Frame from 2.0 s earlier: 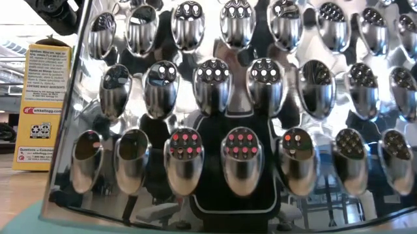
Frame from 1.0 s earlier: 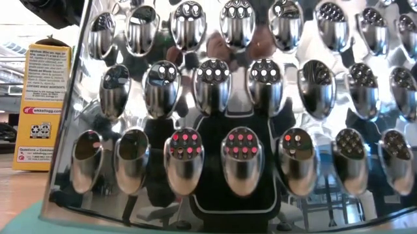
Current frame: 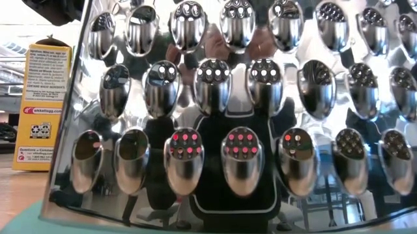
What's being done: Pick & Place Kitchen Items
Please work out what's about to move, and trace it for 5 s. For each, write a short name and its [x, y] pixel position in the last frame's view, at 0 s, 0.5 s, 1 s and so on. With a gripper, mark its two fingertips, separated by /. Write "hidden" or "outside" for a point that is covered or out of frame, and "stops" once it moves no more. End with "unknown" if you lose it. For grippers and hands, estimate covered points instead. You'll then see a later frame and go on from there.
black robot gripper: [66, 25]/[89, 18] [66, 26]/[89, 19] [67, 27]/[89, 20] [68, 28]/[89, 21] [67, 27]/[89, 19] [67, 24]/[89, 17] [66, 24]/[89, 17] [66, 25]/[89, 18] [67, 28]/[88, 20] [68, 32]/[88, 23] [69, 36]/[87, 26]

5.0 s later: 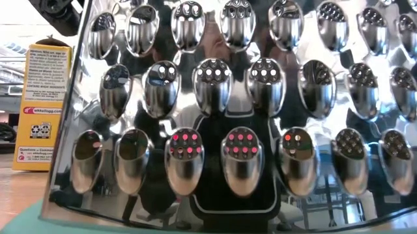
black robot gripper: [69, 36]/[87, 26] [69, 36]/[87, 26] [69, 36]/[87, 26] [69, 36]/[87, 27] [69, 37]/[87, 27] [69, 37]/[87, 27] [68, 35]/[87, 25] [62, 29]/[87, 23] [56, 23]/[86, 21] stops

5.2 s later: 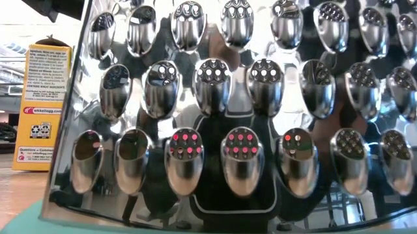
yellow cereal box: [42, 108] [42, 108] [42, 108] [42, 108] [42, 108] [42, 108] [42, 108] [45, 108] [44, 109] [42, 107] [61, 93]
black robot gripper: [53, 22]/[85, 20] [53, 22]/[85, 20] [53, 22]/[85, 20] [52, 22]/[84, 21] [51, 22]/[83, 22] [47, 33]/[80, 33] [43, 45]/[76, 43] [37, 58]/[70, 57] [33, 65]/[65, 64] [30, 63]/[62, 63] [47, 50]/[78, 51]

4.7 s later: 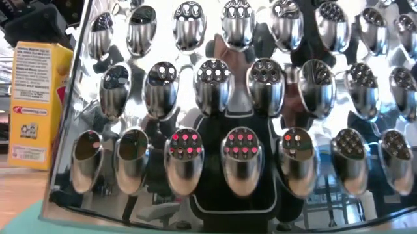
yellow cereal box: [42, 106] [74, 84] hidden hidden hidden hidden hidden hidden hidden hidden hidden
black robot gripper: [29, 61]/[61, 61] [60, 43]/[90, 44] [88, 19]/[114, 22] outside outside outside outside outside outside outside [81, 23]/[112, 26]

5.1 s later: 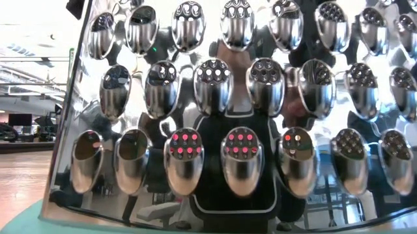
green cereal box: [85, 105] [85, 105] [85, 105] [85, 105] [84, 104] [83, 98] [77, 95] [78, 95] [81, 94] hidden hidden
black robot gripper: [81, 23]/[112, 26] [82, 27]/[115, 29] [78, 38]/[110, 39] [74, 50]/[107, 51] [75, 53]/[105, 54] [74, 49]/[103, 50] [69, 47]/[97, 48] [68, 48]/[97, 49] [73, 46]/[101, 47] [77, 34]/[105, 36] [82, 23]/[110, 25]

